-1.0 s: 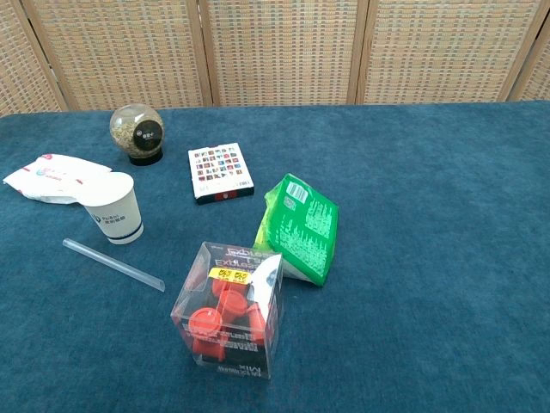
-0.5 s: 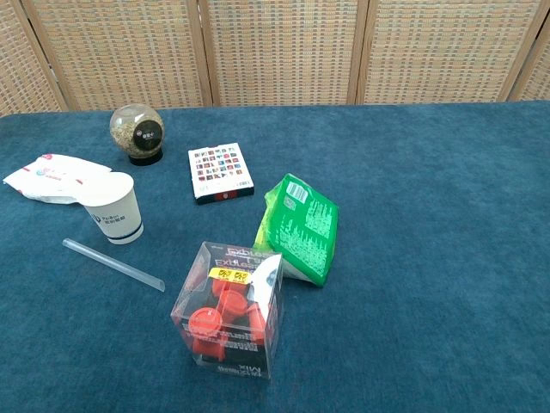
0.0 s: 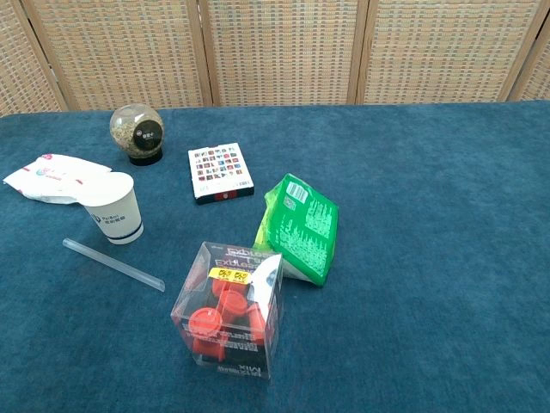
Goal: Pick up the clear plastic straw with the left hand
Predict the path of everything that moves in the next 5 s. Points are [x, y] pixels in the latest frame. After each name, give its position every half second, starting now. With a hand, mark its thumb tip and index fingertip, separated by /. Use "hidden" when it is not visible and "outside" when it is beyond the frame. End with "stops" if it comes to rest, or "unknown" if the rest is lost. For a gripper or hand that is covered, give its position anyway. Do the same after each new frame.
clear plastic straw: [113, 265] [113, 265] [114, 265] [116, 264] [119, 259] [125, 244] [84, 242] [18, 175] [33, 142] [52, 142] [87, 154]
left robot hand: outside [33, 222]/[45, 188] [60, 239]/[69, 213] [77, 249]/[86, 231] [78, 250]/[85, 235] [77, 250]/[79, 239] [33, 237]/[37, 226] outside outside [17, 105]/[21, 93] [46, 118]/[84, 97]

